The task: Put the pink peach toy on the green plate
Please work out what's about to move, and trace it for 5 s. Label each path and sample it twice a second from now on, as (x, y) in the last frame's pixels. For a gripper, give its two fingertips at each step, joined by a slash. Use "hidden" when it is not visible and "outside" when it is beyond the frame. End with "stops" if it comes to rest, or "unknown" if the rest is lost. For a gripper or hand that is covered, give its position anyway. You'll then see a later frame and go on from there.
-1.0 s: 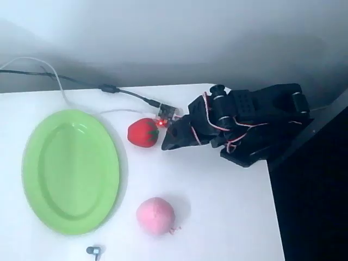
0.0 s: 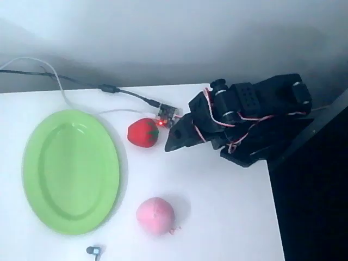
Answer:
pink peach toy: (156, 216) (156, 216) (156, 216) (156, 216) (156, 216) (156, 216) (156, 216) (153, 223) (135, 208) (114, 188) (94, 171)
gripper: (150, 148)/(150, 148) (125, 190)/(125, 190) (151, 200)/(173, 194) (147, 211)/(171, 203) (131, 223)/(173, 214) (129, 237)/(175, 229) (134, 255)/(176, 243) (132, 259)/(159, 251) (131, 259)/(136, 257) (93, 217)/(99, 217) (54, 172)/(60, 171)

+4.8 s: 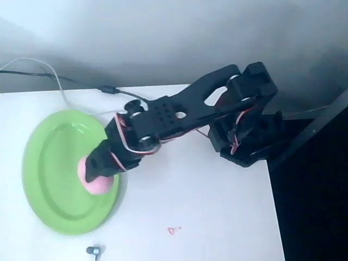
pink peach toy: (96, 175) (91, 167) (81, 171) (86, 170) (89, 169) stops
green oval plate: (71, 172) (71, 172) (71, 172) (75, 172) (78, 172) stops
gripper: (59, 184)/(65, 184) (56, 171)/(61, 170) (43, 177)/(55, 176) (45, 174)/(90, 172) (29, 162)/(76, 165) (58, 139)/(87, 152) (89, 115)/(91, 116) (119, 116)/(119, 116) (137, 127)/(137, 127) (147, 137)/(147, 137) (155, 149)/(155, 149)

